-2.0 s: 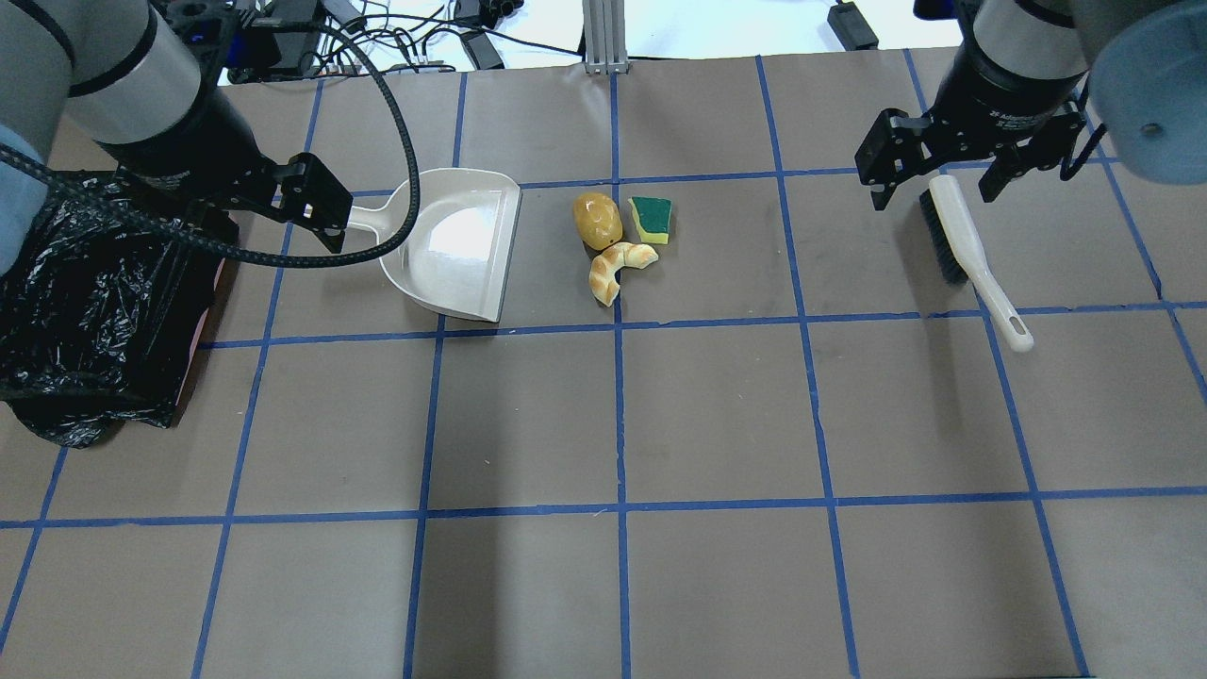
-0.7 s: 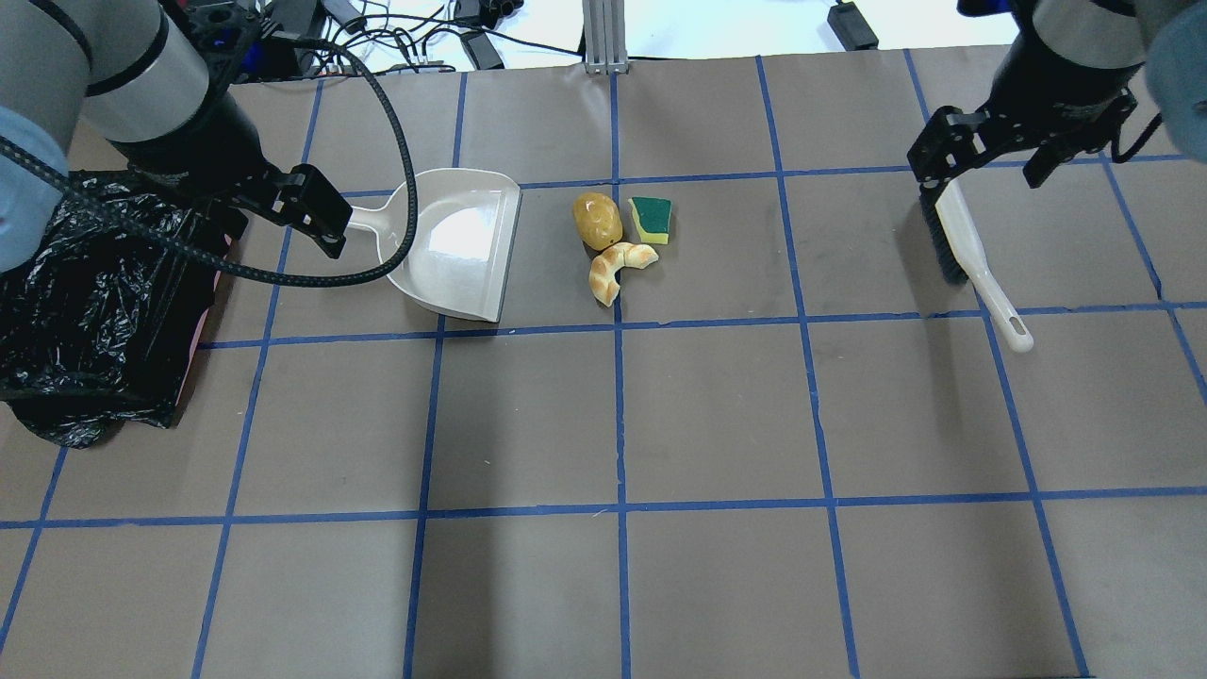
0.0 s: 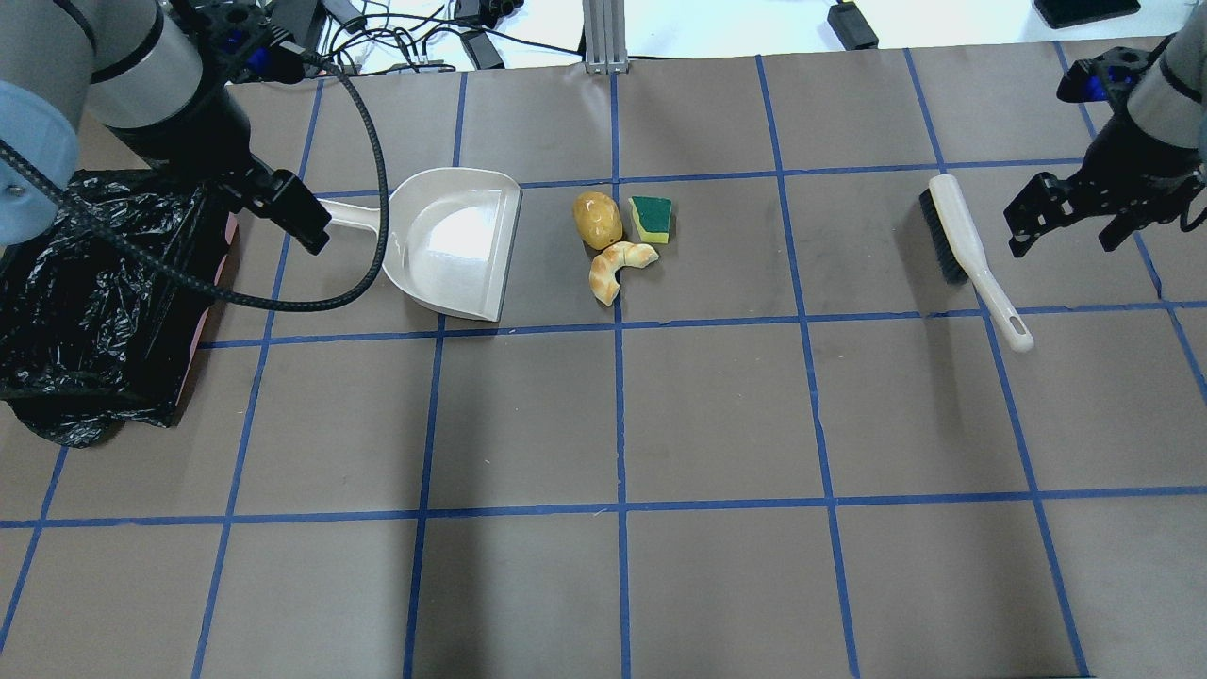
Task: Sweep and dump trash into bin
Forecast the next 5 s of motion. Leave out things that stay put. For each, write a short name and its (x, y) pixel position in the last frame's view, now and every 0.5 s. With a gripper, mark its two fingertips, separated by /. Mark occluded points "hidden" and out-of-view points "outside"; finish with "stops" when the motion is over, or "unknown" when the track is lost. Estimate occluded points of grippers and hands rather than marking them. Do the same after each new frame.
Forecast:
white brush with black bristles: (968, 251) (968, 251) (968, 251) (968, 251) (968, 251) (968, 251) (968, 250) (973, 244) (948, 220) (874, 206) (802, 199)
robot's left gripper: (246, 208)/(318, 245) (232, 181)/(257, 243) (270, 166)/(267, 229) (306, 157)/(292, 214) (331, 175)/(318, 226) (339, 184)/(326, 233) (340, 195)/(331, 230) stops
robot's right gripper: (1016, 252)/(1100, 247) (994, 290)/(1069, 288) (981, 309)/(1050, 303) (975, 323)/(1038, 317) (981, 327)/(1028, 323) (983, 328)/(1020, 325) (990, 328)/(1010, 326) (995, 323)/(1015, 321) (973, 295)/(993, 293) (902, 279)/(922, 278) (804, 272)/(824, 273)

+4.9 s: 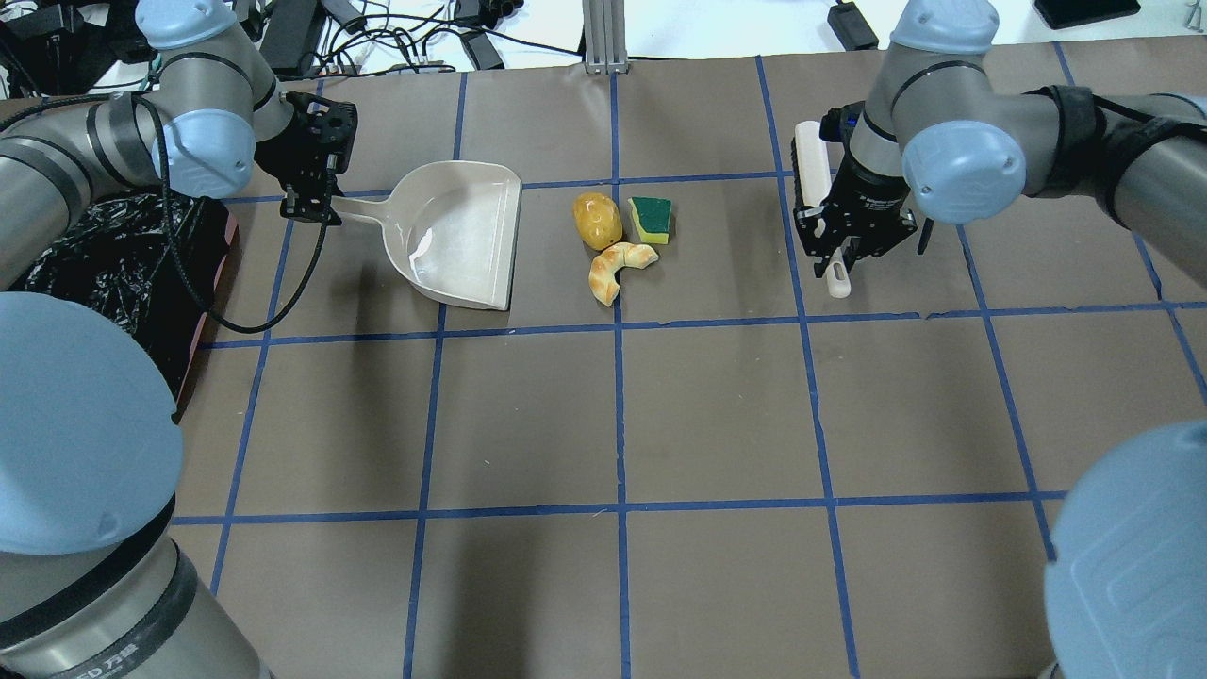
white brush with black bristles: (818, 196) (752, 208) (705, 221) (670, 234) (635, 247) (592, 248) (545, 242) (502, 245) (467, 247) (453, 244) (466, 231)
yellow potato: (598, 219) (598, 219) (594, 219) (587, 219) (580, 219) (554, 214) (514, 208) (473, 202) (441, 201) stops
croissant: (617, 268) (617, 268) hidden hidden hidden (539, 272) hidden hidden hidden hidden hidden
robot's right gripper: (822, 274)/(842, 274) (744, 278)/(763, 279) (698, 298)/(717, 300) (664, 313)/(683, 316) (626, 320)/(645, 324) (573, 323)/(591, 329) (522, 310)/(540, 317) (485, 317)/(503, 324) (448, 321)/(466, 328) (429, 316)/(448, 324) (443, 307)/(462, 315)

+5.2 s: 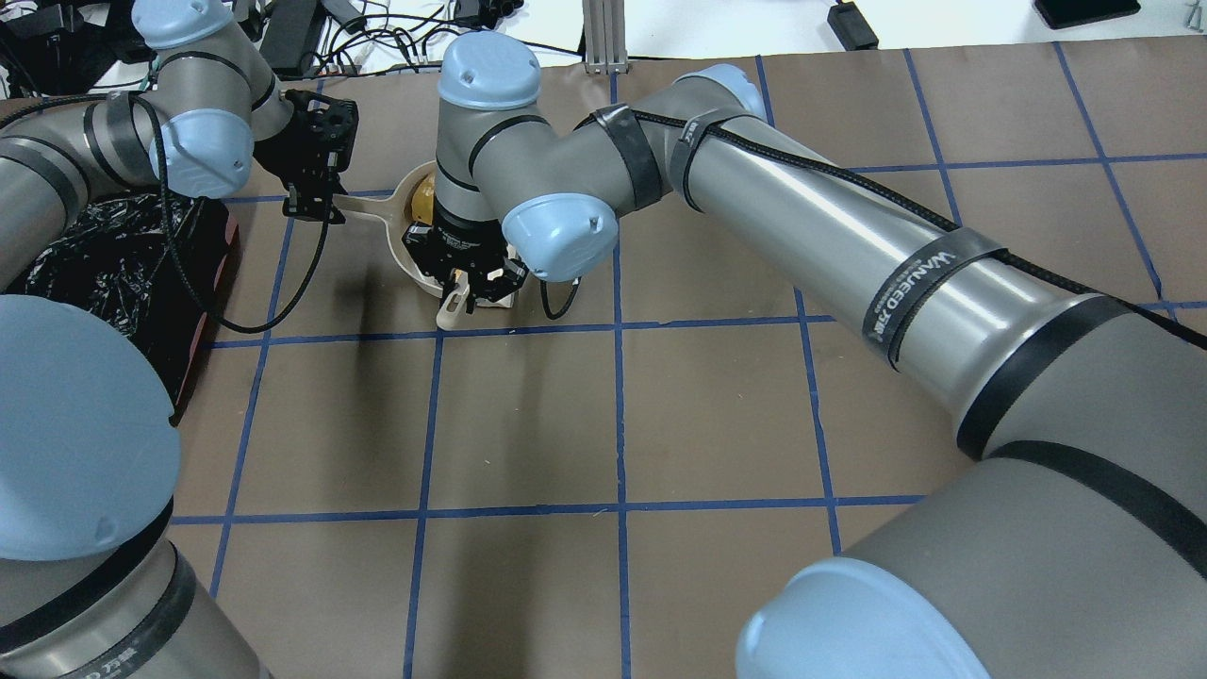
white dustpan: (447, 228) (432, 214) (392, 201) (298, 193) (158, 215) (18, 271) (0, 298) (0, 296) (0, 291) (4, 286) (12, 282)
white brush with black bristles: (471, 226) (584, 199) (711, 182) (865, 186) (949, 202) (962, 226) (967, 228) (965, 228) (961, 231) stops
yellow potato: (432, 200) (418, 186) (378, 175) (284, 166) (138, 184) (2, 226) hidden hidden hidden (72, 253) (145, 283)
green and yellow sponge: hidden hidden (423, 183) (334, 172) (188, 194) (37, 248) (2, 287) (1, 288) (27, 285) (65, 301) (114, 341)
croissant: hidden hidden (413, 236) (323, 227) (177, 253) (25, 314) (0, 336) hidden hidden (12, 323) (54, 325)
robot's left gripper: (344, 202)/(340, 221) (344, 198)/(340, 217) (287, 191)/(285, 211) (171, 191)/(169, 212) outside outside outside outside outside outside outside
robot's right gripper: (450, 301)/(469, 309) (534, 273)/(554, 281) (700, 257)/(722, 261) (872, 265)/(895, 266) (972, 276)/(994, 277) (977, 302)/(998, 302) (984, 304)/(1005, 303) (982, 304)/(1002, 303) (978, 304)/(998, 303) (974, 307)/(994, 306) (961, 297)/(1024, 294)

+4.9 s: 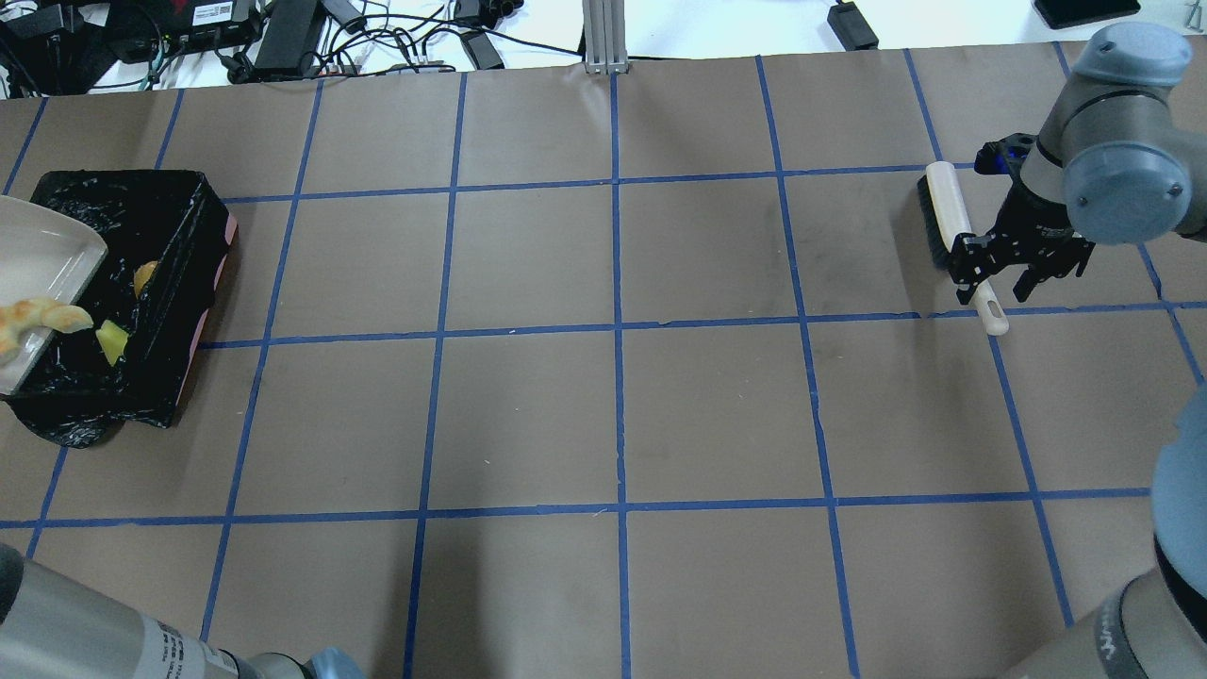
white dustpan: (11, 281) (16, 280) (36, 259) (99, 225) (240, 201) (356, 205) (408, 222) (423, 238) stops
croissant: (34, 323) (102, 332) (106, 343) stops
robot's left gripper: outside outside outside outside (121, 136)/(111, 161) (261, 169)/(253, 190) (309, 193)/(302, 212) (325, 209)/(318, 227) (324, 211)/(319, 229) (334, 204)/(327, 231) (317, 170)/(311, 215)
robot's right gripper: (967, 301)/(1010, 300) (973, 274)/(1049, 270) (1010, 214)/(1098, 208) (948, 203)/(1039, 201) (862, 225)/(955, 221) (845, 245)/(938, 242) (849, 252)/(943, 249) (865, 258)/(961, 252) (877, 263)/(976, 255) stops

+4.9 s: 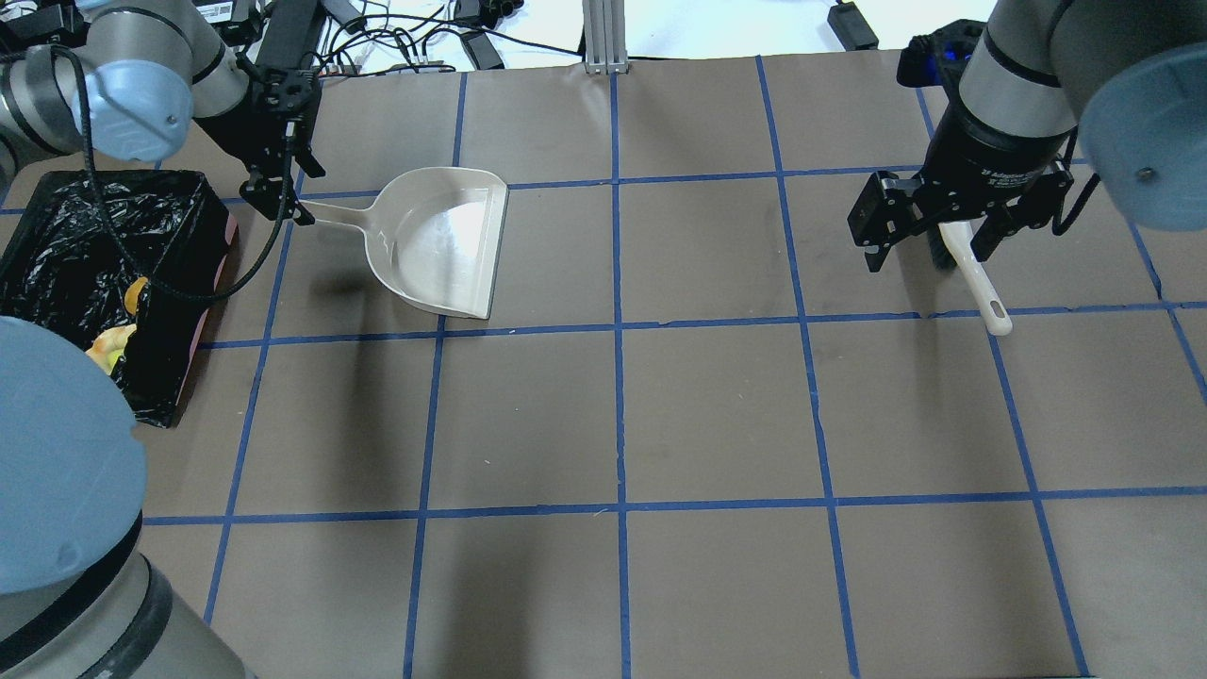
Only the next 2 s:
robot's left gripper: (321, 179)/(312, 223) (327, 140)/(336, 187) (292, 141)/(336, 183) (269, 205)/(353, 211) (252, 221)/(348, 208)

